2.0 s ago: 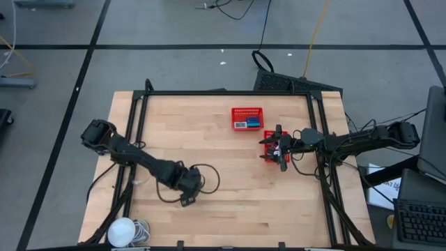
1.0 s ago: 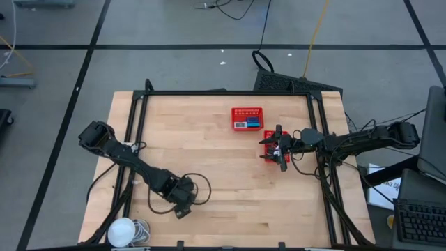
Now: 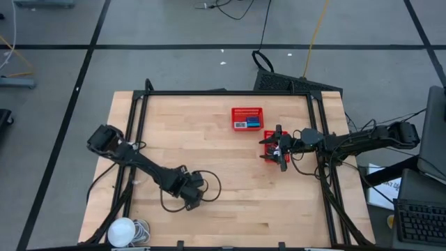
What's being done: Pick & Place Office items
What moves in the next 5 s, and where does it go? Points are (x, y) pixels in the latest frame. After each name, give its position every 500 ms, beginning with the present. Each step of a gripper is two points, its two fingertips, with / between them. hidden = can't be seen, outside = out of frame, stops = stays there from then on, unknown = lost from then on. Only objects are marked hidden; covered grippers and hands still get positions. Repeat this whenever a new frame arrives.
robot's left gripper: (191, 183)/(194, 193) (205, 165)/(213, 171) (197, 180)/(203, 187) (200, 200)/(204, 207) (174, 189)/(177, 200) (205, 188)/(205, 199) (208, 186)/(213, 195) (205, 176)/(213, 182) (207, 178)/(215, 183) (202, 179)/(211, 183) (205, 179)/(208, 183)

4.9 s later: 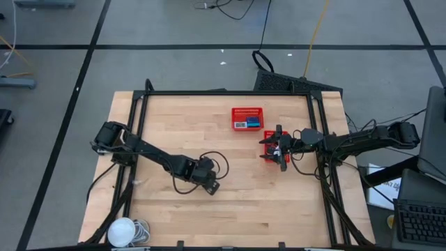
small green bottle with dark cap: hidden hidden (234, 174) (234, 174) (234, 174) (234, 174) (255, 153) (267, 149) (270, 151) hidden hidden
robot's left gripper: (204, 180)/(208, 183) (229, 166)/(230, 172) (234, 174)/(235, 178) (234, 166)/(235, 169) (232, 170)/(232, 173) (232, 162)/(231, 167) (238, 142)/(235, 155) (235, 137)/(234, 151) stops
robot's right gripper: (260, 155)/(259, 143) (254, 156)/(254, 144) (243, 166)/(241, 154) (235, 174)/(232, 163) (233, 175)/(231, 169) (234, 175)/(232, 170) (245, 156)/(245, 150) (276, 152)/(276, 146) (273, 157)/(273, 152) (271, 160)/(271, 153) (271, 162)/(271, 150)

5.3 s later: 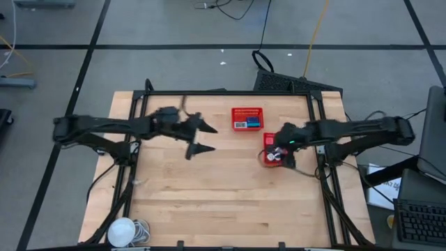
robot's left gripper: (219, 133)/(216, 149) (191, 130)/(191, 147) (179, 131)/(179, 146) stops
robot's right gripper: (276, 157)/(277, 145) (289, 137)/(291, 125) (298, 135)/(300, 123) (305, 133)/(305, 120) (291, 137)/(293, 125) (283, 142)/(284, 130) (279, 146)/(281, 134) stops

